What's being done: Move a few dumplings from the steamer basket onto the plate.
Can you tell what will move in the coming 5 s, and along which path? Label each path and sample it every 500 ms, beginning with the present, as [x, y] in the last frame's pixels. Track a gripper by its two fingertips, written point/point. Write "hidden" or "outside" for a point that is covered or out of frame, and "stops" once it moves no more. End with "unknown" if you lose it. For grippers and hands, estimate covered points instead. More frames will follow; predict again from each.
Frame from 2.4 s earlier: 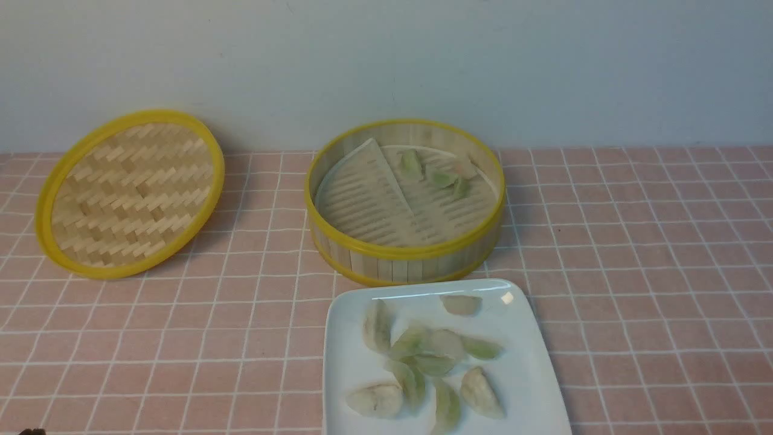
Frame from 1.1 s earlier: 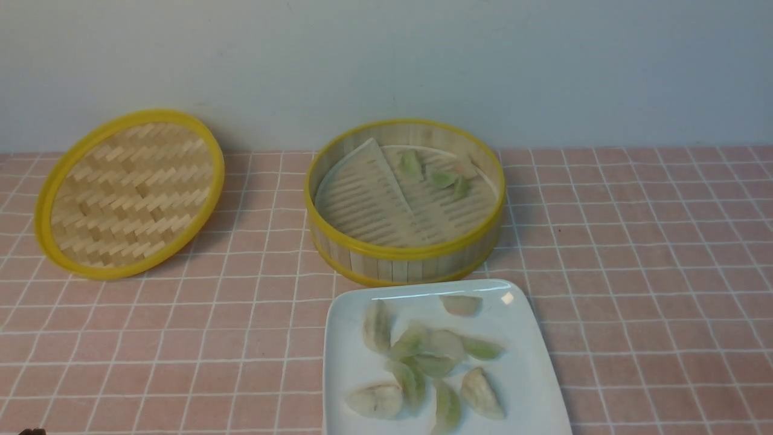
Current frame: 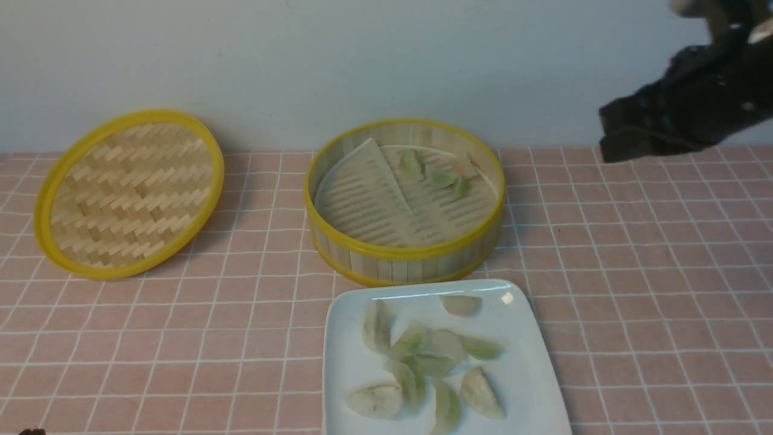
green dumpling: [460, 187] [460, 187] [460, 187] hidden [457, 173] [444, 279] [439, 317] stops
robot's right gripper: [604, 152]/[604, 152] [457, 150]/[459, 149] [439, 176]/[464, 170] [448, 194]/[470, 189] [437, 156]/[448, 154] [435, 286]/[447, 281] [417, 287]/[448, 271] [432, 157]/[462, 145] stops

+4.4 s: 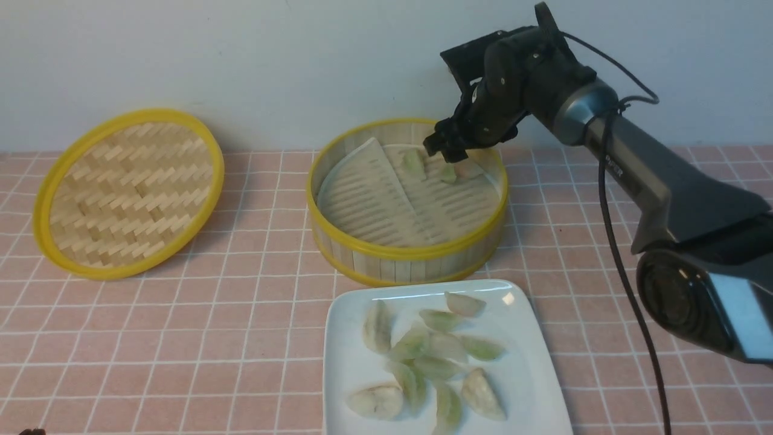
green dumpling: [446, 173] [446, 174] [447, 174] hidden hidden [494, 375] [472, 354] stops
pale pink dumpling: [467, 167] [467, 167] [467, 167] hidden hidden [513, 361] [499, 367] [495, 359] stops
robot's right gripper: [443, 156]/[471, 144] [438, 158]/[466, 146] [437, 177]/[464, 165] [434, 163]/[458, 154] [427, 156]/[452, 149] [477, 371]/[506, 356] [454, 360]/[498, 342] [475, 255]/[496, 248] outside outside outside

